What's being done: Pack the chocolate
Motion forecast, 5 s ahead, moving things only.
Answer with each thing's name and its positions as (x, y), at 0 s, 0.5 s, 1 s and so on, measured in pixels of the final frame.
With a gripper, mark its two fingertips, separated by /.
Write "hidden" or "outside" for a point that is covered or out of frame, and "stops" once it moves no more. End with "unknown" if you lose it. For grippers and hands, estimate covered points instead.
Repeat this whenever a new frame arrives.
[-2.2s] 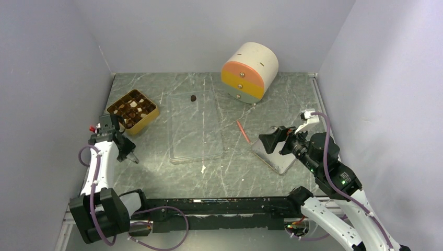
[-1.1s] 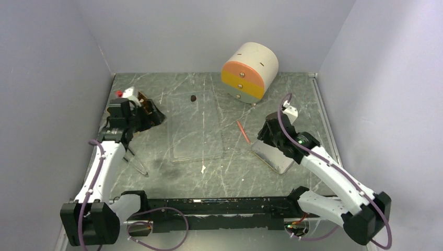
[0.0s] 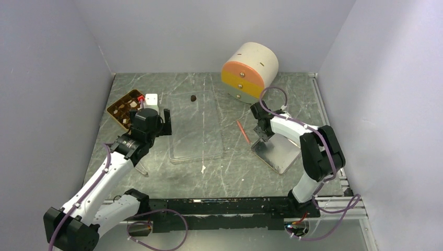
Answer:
yellow bear-print tin lid: (276, 152) (276, 150) (274, 144) (254, 111) (236, 94) (233, 94) (231, 94) (227, 93) (220, 92) (195, 91) (155, 89)
robot's left gripper: (145, 123)/(167, 123) (148, 123)/(170, 124) (166, 124)/(185, 127) (195, 114)/(207, 116) (206, 106)/(211, 109) (214, 101)/(211, 103) (220, 100)/(217, 100) (223, 97)/(217, 96) (200, 89)/(199, 89) (184, 86)/(184, 86) (142, 82)/(143, 81)
robot's right gripper: (261, 134)/(264, 138) (260, 134)/(262, 136) (263, 125)/(263, 125) (249, 104)/(249, 105) (237, 93)/(237, 93) (241, 88)/(241, 88) (241, 93)/(240, 93) (238, 92)/(238, 92) (246, 88)/(246, 88) (243, 96)/(246, 106) (239, 100)/(245, 106)

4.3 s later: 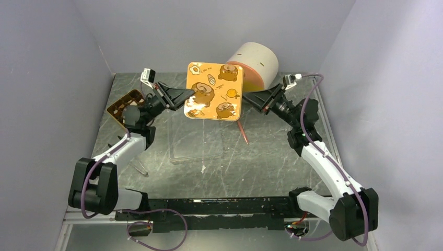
yellow bear-print tin lid: (214, 92) (174, 90) (141, 93) (132, 105) (128, 104) (128, 103) (129, 105) (129, 105) (129, 106) (130, 110) (127, 113)
robot's left gripper: (194, 91)/(194, 90) (165, 78)/(165, 77) (127, 97)/(127, 96) (120, 107)/(120, 106) (117, 107)/(117, 105) (117, 108)/(117, 107) (118, 111)/(118, 109) (119, 109)/(119, 107) (119, 112)/(119, 109) (118, 120)/(120, 112) (111, 123)/(116, 111)
robot's right gripper: (244, 93)/(244, 95) (243, 95)/(248, 104) (235, 109)/(243, 113) stops

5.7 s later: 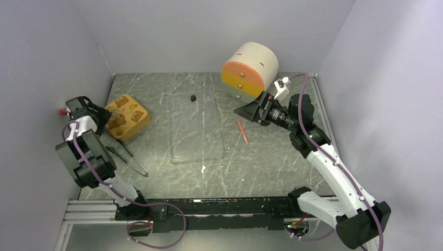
yellow bear-print tin lid: (124, 116) (124, 115) (131, 106) (136, 101) (137, 101) (137, 101) (137, 101) (136, 103) (126, 107) (116, 111) (113, 112)
yellow tin of chocolates: (126, 118) (126, 117) (133, 109) (137, 104) stops
robot's left gripper: (103, 130)/(110, 116) (107, 130)/(114, 120) (112, 117)/(120, 110) (116, 112)/(126, 104) (114, 108)/(125, 99) (121, 106)/(129, 98) (132, 96)/(142, 90) (146, 93)/(154, 87) (153, 90)/(162, 85) (121, 92)/(138, 83) (111, 117)/(126, 108)
robot's right gripper: (235, 110)/(245, 114) (235, 110)/(245, 114) (229, 109)/(239, 113) (188, 101)/(199, 102) (161, 107)/(172, 106) (159, 105)/(168, 104) (167, 110)/(177, 110) (171, 104)/(180, 103) (171, 106)/(180, 106) (170, 108)/(179, 108) (164, 110)/(172, 111)

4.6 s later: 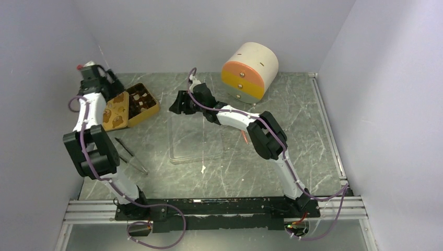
yellow bear-print tin lid: (113, 112) (113, 112) (113, 111) (113, 110) (117, 108) (122, 106) (127, 103) (133, 101) (132, 98) (132, 94) (134, 99)
robot's left gripper: (106, 100)/(122, 90) (115, 110)/(132, 103) (114, 100)/(128, 98) (118, 105)/(130, 104) (123, 101)/(124, 101) (128, 94)/(130, 94) (140, 92)/(141, 93) (145, 97)/(146, 97) (145, 98)/(146, 99) (147, 97)/(148, 98) (148, 103)/(148, 104)
robot's right gripper: (170, 109)/(179, 109) (162, 112)/(170, 113) (166, 118)/(174, 118) (166, 116)/(173, 116) (167, 113)/(174, 113) (166, 113)/(174, 113) (178, 111)/(186, 111) (194, 107)/(201, 108) (196, 107)/(202, 109) (198, 105)/(205, 106) (199, 103)/(205, 105)

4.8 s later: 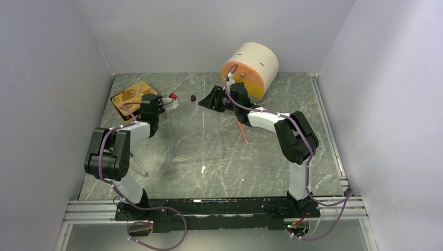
robot's left gripper: (148, 100)/(148, 101) (148, 103)/(150, 106) (144, 101)/(157, 110) (100, 100)/(118, 94) (109, 107)/(124, 102) (105, 104)/(121, 100) (142, 83)/(157, 90) (150, 94)/(161, 105) (150, 97)/(160, 109) (145, 97)/(154, 108) (141, 97)/(151, 108)
robot's right gripper: (199, 103)/(205, 105) (200, 102)/(207, 104) (193, 98)/(200, 100) (168, 100)/(175, 101) (163, 103)/(169, 104) (165, 107)/(170, 109) (176, 100)/(184, 102) (197, 100)/(206, 102) stops

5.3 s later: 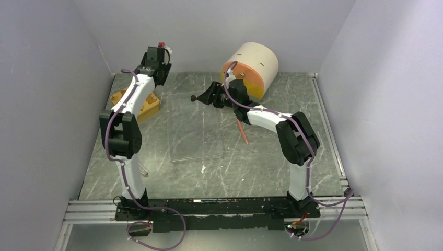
robot's left gripper: (143, 74)/(157, 80) (146, 93)/(162, 98) (140, 90)/(155, 95) (138, 95)/(153, 101) (129, 89)/(146, 92) (118, 93)/(136, 93) (105, 107)/(123, 102) (107, 111)/(122, 104) (112, 117)/(125, 110) (116, 115)/(124, 110) (112, 115)/(122, 108)

